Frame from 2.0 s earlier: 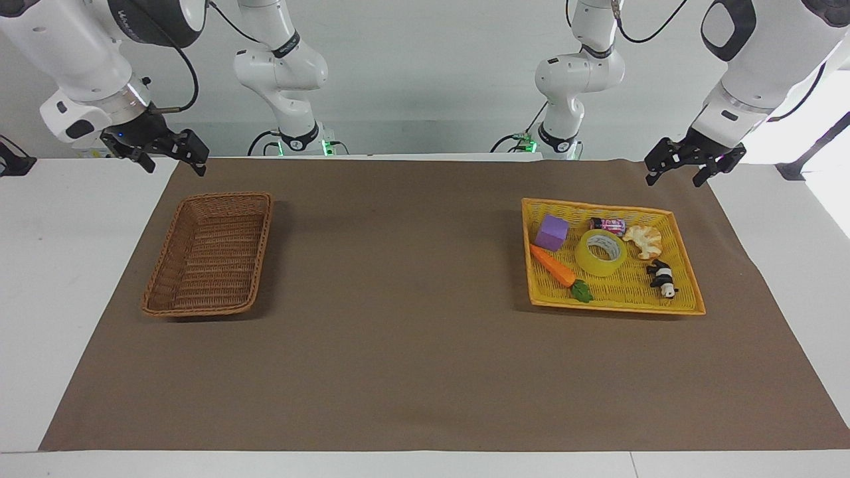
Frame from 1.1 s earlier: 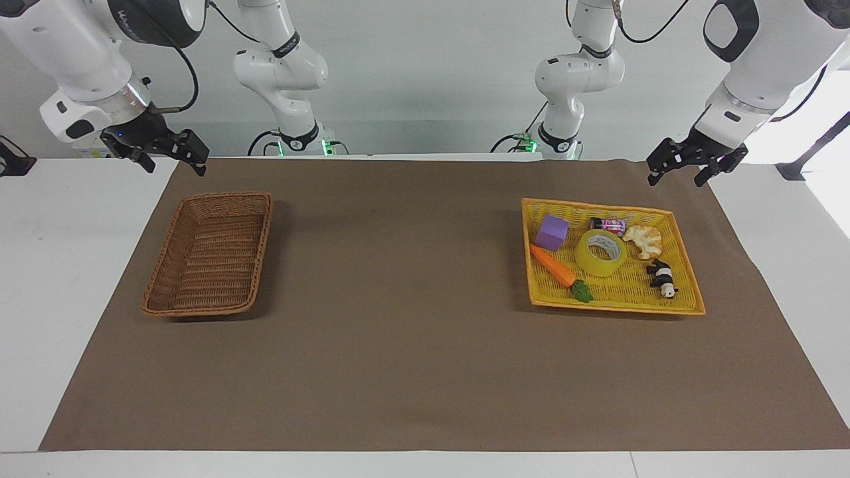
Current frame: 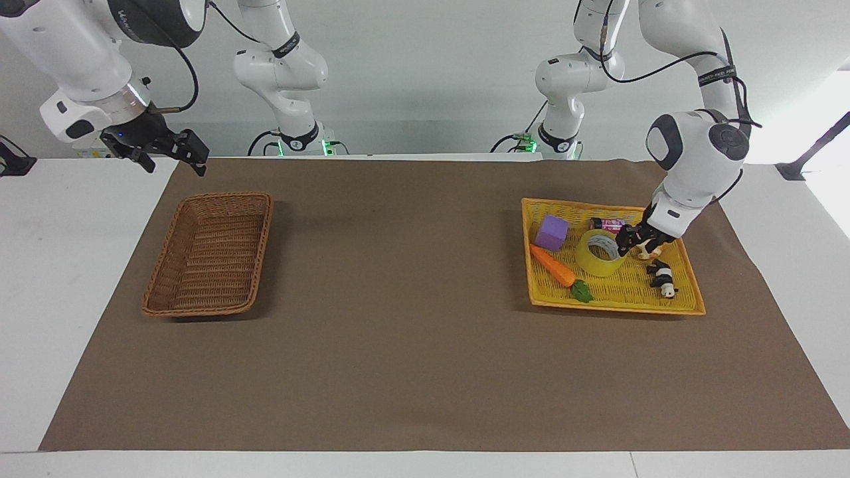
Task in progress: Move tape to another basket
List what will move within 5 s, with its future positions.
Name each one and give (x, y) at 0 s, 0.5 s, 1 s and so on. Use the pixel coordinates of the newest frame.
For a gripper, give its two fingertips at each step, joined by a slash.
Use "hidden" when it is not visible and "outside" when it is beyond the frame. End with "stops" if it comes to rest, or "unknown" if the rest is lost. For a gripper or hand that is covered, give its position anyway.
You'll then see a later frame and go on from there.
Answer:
yellow tape roll: (600, 252) (600, 252) (600, 253) (597, 255) (598, 250) (485, 230) (445, 215) (433, 211) stops
robot's left gripper: (622, 254)/(648, 251) (611, 255)/(636, 252) (604, 256)/(627, 254) (607, 259)/(615, 258) (610, 256)/(617, 256) (498, 239)/(506, 239) (449, 223)/(457, 224) stops
robot's right gripper: (153, 168)/(201, 172) (153, 168)/(201, 172) (154, 168)/(201, 172) (154, 168)/(201, 172) (154, 168)/(201, 172) (155, 168)/(202, 171) (165, 170)/(213, 171) (232, 175)/(270, 161) (315, 189)/(341, 165) (361, 205)/(384, 185) (387, 206)/(409, 188)

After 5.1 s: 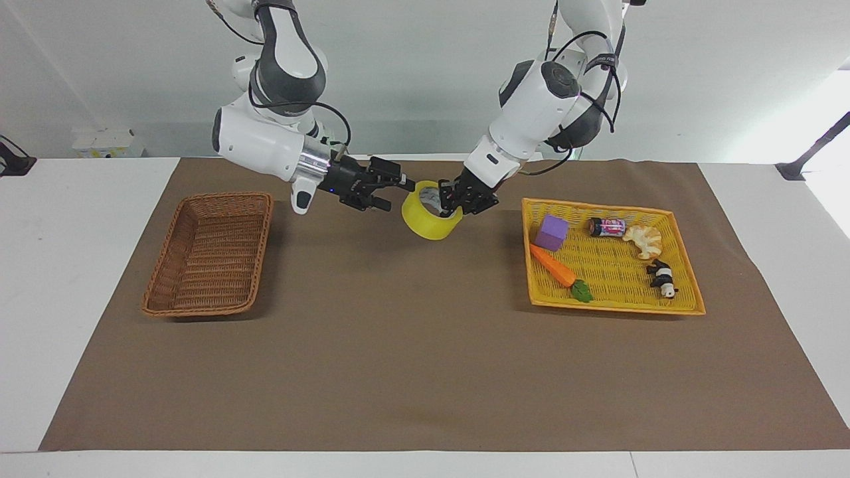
yellow tape roll: (432, 211) (432, 211) (432, 211) (432, 210) (432, 210) (424, 214) (360, 218) (258, 209) (225, 226) (226, 235) (228, 237)
robot's left gripper: (443, 220)/(452, 221) (443, 220)/(452, 221) (443, 219)/(452, 221) (444, 219)/(452, 221) (444, 219)/(452, 221) (452, 209)/(482, 213) (583, 226)/(620, 223) (677, 229)/(715, 229) (694, 228)/(732, 226) (688, 219)/(731, 216) (675, 195)/(717, 193)
robot's right gripper: (391, 206)/(413, 188) (403, 207)/(427, 186) (405, 210)/(427, 186) (411, 209)/(426, 193) (412, 208)/(426, 194) (407, 212)/(420, 198) (333, 216)/(342, 204) (237, 203)/(245, 192) (204, 225)/(211, 215) (208, 235)/(215, 224) (213, 238)/(220, 227)

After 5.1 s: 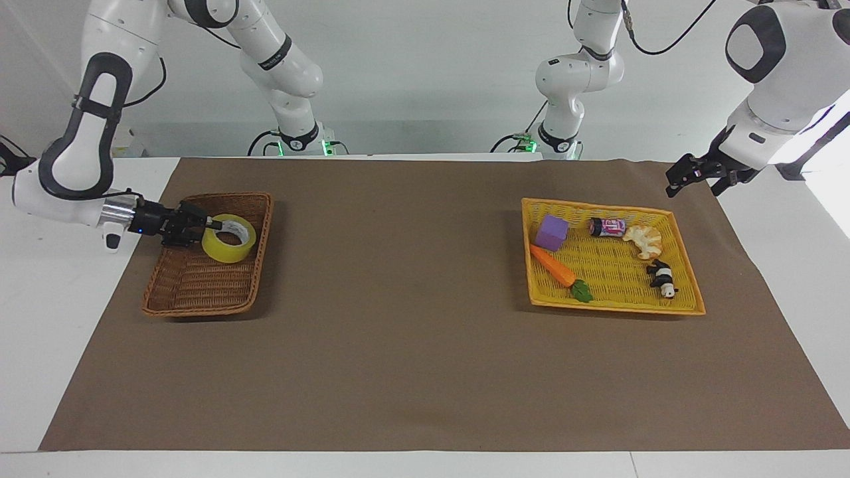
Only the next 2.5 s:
robot's left gripper: (672, 193)/(714, 191) (651, 194)/(695, 194) (660, 194)/(703, 193) stops
robot's right gripper: (214, 238)/(221, 227) (203, 245)/(218, 226) (191, 248)/(215, 226) (186, 229)/(222, 211) (175, 196)/(217, 193) (144, 176)/(188, 178)

